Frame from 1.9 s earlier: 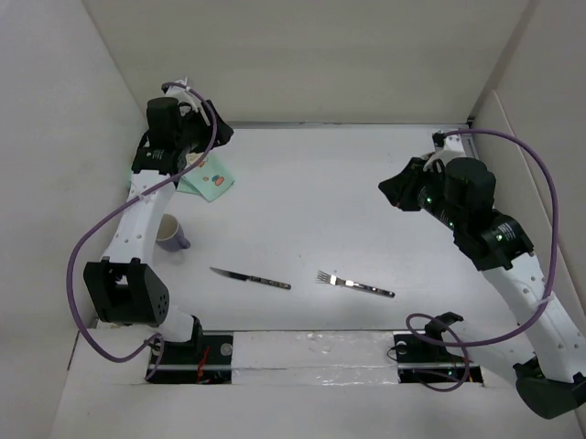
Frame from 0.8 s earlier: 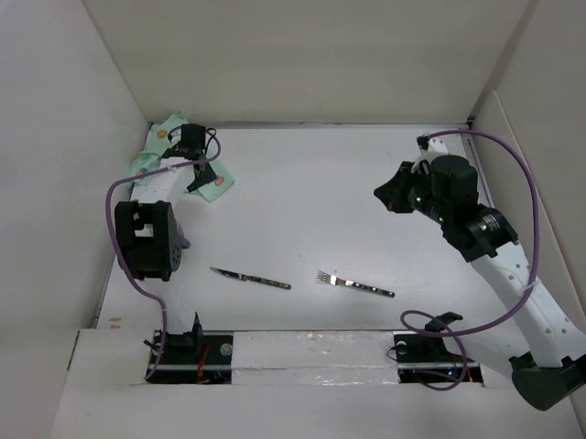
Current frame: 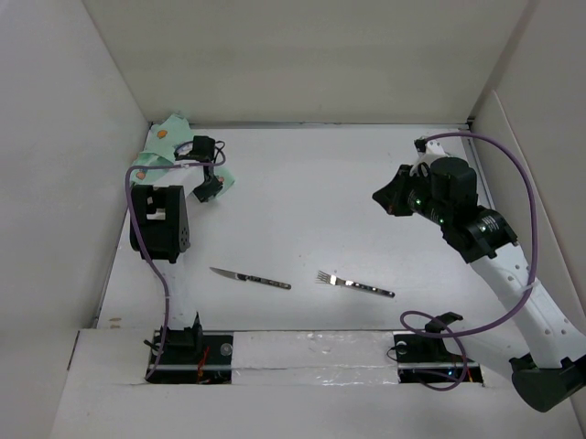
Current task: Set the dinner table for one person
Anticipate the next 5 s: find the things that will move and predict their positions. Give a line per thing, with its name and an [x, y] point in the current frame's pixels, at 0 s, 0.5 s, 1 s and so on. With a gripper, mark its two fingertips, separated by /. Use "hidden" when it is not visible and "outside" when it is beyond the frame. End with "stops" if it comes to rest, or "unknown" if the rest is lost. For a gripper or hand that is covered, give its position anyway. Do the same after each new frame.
green cartoon-print placemat: [179, 163] [180, 162] [230, 145] [262, 180] [249, 194] [252, 187] [291, 179] [296, 186] stops
robot's left gripper: [207, 200]/[213, 195] [215, 187]/[216, 186] [278, 67]/[280, 66] [200, 66]/[202, 65] [201, 101]/[202, 100] [205, 90]/[207, 89] [211, 107]/[213, 106] [216, 148]/[217, 147] [214, 154]/[215, 153] stops
robot's right gripper: [373, 194]/[373, 194] [372, 194]/[372, 194] [366, 173]/[367, 173] [335, 182]/[354, 184] [293, 219]/[316, 220] [303, 210]/[303, 210] [366, 121]/[366, 121] [372, 189]/[372, 189] [343, 233]/[357, 234] [340, 231]/[351, 232] [346, 234]/[346, 234]

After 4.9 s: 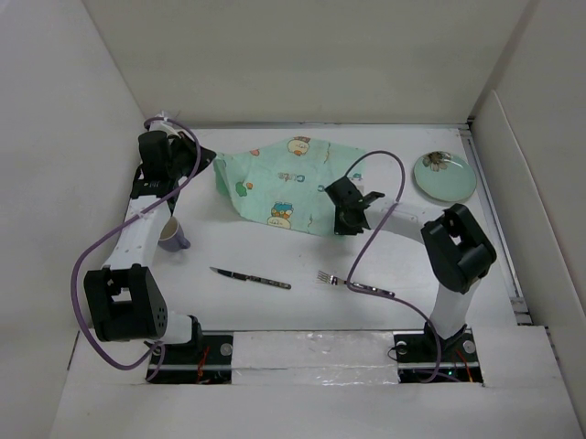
green cartoon-print placemat: [295, 187] [289, 165] [301, 154] [305, 124] [306, 159] [305, 183] [305, 194] [304, 201] stops
robot's left gripper: [212, 153]/[214, 152] [192, 95]/[194, 94] [183, 76]/[185, 75] [196, 77]/[198, 76] [210, 174]/[211, 172] [211, 207]/[212, 206] [206, 223]/[207, 221] [203, 233]/[206, 230] [217, 200]/[219, 199] [302, 185]/[309, 186] [299, 197]/[305, 198]
robot's right gripper: [344, 233]/[344, 233] [390, 148]/[390, 148] [425, 111]/[425, 111] [424, 69]/[424, 69] [394, 190]/[394, 190] [390, 220]/[390, 220] [393, 230]/[393, 230] [394, 236]/[394, 236] [414, 206]/[414, 206] [456, 197]/[459, 209] [451, 196]/[452, 205]

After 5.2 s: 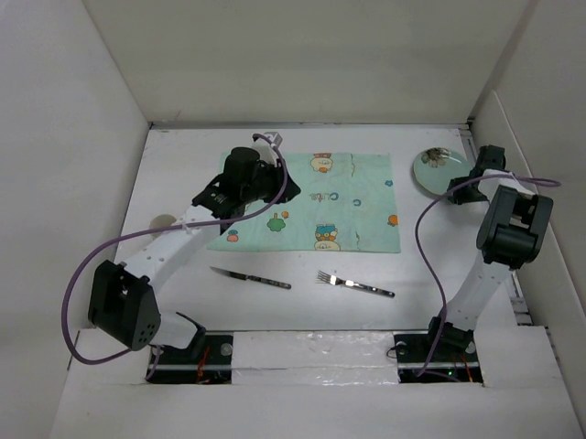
green flower plate: [443, 172] [443, 175] [429, 178] [389, 160] [321, 179] [304, 191] [302, 197] stops
dark-handled knife: [251, 278] [251, 278] [251, 278] [251, 278] [251, 278] [251, 278] [251, 278] [251, 278] [251, 277] [252, 274] [308, 196]
robot's left gripper: [296, 189]/[300, 189] [290, 185]/[294, 186] [289, 161]/[293, 161] [281, 154]/[285, 154] [252, 153]/[258, 153] [245, 156]/[251, 156] [243, 153]/[251, 153] [227, 122]/[233, 122] [220, 121]/[238, 118] [212, 130]/[228, 127] [227, 145]/[237, 143]
robot's right gripper: [451, 193]/[452, 199] [454, 195]/[454, 197] [464, 205]/[464, 206] [411, 175]/[411, 175] [327, 184]/[327, 185] [326, 194]/[326, 194] [329, 201]/[339, 209] [294, 230]/[298, 229] [264, 278]/[276, 263] [268, 280]/[268, 280] [297, 215]/[297, 215]

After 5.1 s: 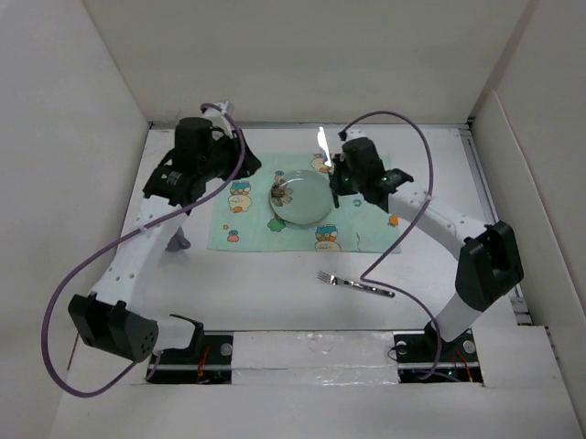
dark-handled knife: [329, 166] [346, 190] [345, 199] stops
dark-handled fork: [355, 284] [355, 284] [355, 284] [355, 284] [353, 287] [337, 289] [284, 243] [251, 202] [252, 199] [255, 201] [255, 203]
robot's left gripper: [251, 163]/[259, 162] [264, 176]/[272, 175] [266, 178]/[274, 177] [260, 165]/[269, 164] [258, 158]/[267, 157] [255, 158]/[264, 157] [251, 160]/[260, 159] [242, 158]/[250, 157] [242, 160]/[250, 159] [242, 162]/[251, 160] [241, 149]/[247, 148]
robot's right gripper: [330, 186]/[331, 186] [348, 211]/[349, 211] [348, 209]/[358, 209] [359, 276]/[376, 272] [354, 295]/[375, 287] [337, 299]/[340, 298] [291, 257]/[294, 256] [240, 201]/[242, 201] [254, 203]/[256, 204] [253, 207]/[255, 208] [251, 207]/[252, 207]

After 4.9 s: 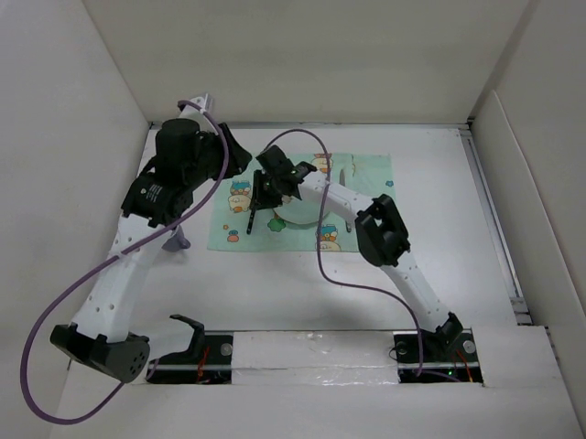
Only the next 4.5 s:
purple mug: [169, 233] [169, 233] [169, 233] [174, 231] [243, 165] [340, 131] [379, 147] [379, 155] stops
robot's left gripper: [241, 156]/[249, 155] [228, 129]/[235, 128] [212, 151]/[222, 147] [205, 156]/[216, 152] [204, 142]/[216, 138] [253, 158]/[263, 156] [255, 162]/[266, 161] [257, 163]/[268, 162] [256, 167]/[268, 165] [246, 147]/[269, 144]
robot's right gripper: [251, 208]/[256, 209] [187, 231]/[199, 224] [177, 247]/[192, 234] [179, 241]/[181, 239] [218, 199]/[221, 198] [371, 130]/[374, 131] [381, 158]/[384, 158] [381, 158]/[384, 158] [372, 157]/[391, 161] [375, 131]/[403, 141]

